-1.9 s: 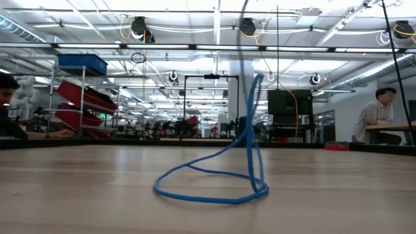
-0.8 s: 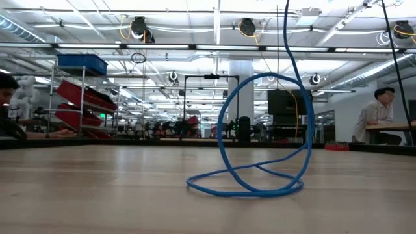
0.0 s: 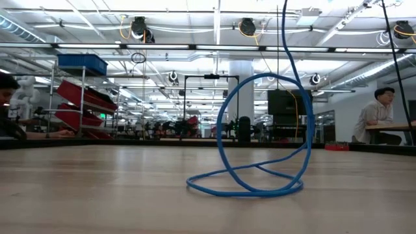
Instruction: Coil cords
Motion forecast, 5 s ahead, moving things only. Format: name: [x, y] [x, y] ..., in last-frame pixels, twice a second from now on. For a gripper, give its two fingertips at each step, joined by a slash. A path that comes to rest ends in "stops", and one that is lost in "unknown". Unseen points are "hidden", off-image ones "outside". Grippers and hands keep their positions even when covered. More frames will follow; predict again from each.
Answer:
blue cord: [263, 140] [261, 141] [253, 132] [237, 109] [256, 105] [279, 105] [303, 103] [316, 115] [326, 131] [336, 146] [350, 147]

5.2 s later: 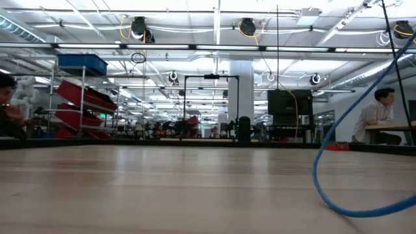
blue cord: [356, 146] hidden hidden [412, 168] hidden hidden hidden hidden [374, 120] [349, 111] [311, 94]
black robot gripper: outside outside outside outside [386, 35]/[393, 27] outside outside outside [371, 42]/[377, 31] [315, 71]/[320, 64] [258, 95]/[263, 89]

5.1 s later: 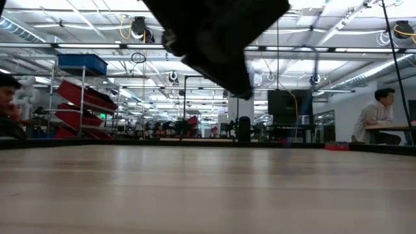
blue cord: [303, 91] [302, 127] [300, 163] [299, 192] stops

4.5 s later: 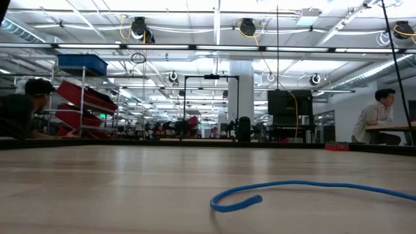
blue cord: [299, 192] [299, 192] [299, 192] [300, 193] [299, 176] [260, 158] [198, 145] [174, 134] [177, 122] [209, 112] [250, 107]

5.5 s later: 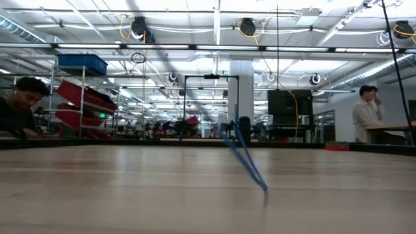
blue cord: [214, 117] [146, 133] [189, 134] [232, 136] [241, 139] [198, 146] [198, 163] [198, 179] [191, 186] [184, 193] [176, 194]

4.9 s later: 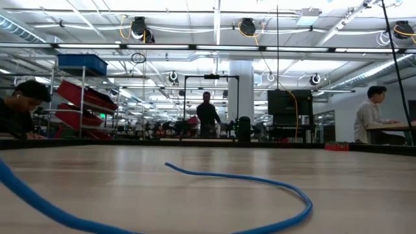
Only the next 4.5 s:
blue cord: [179, 198] [166, 176] [153, 154] [150, 137] [182, 140] [170, 143] [168, 157] [172, 143] [190, 131] [205, 118]

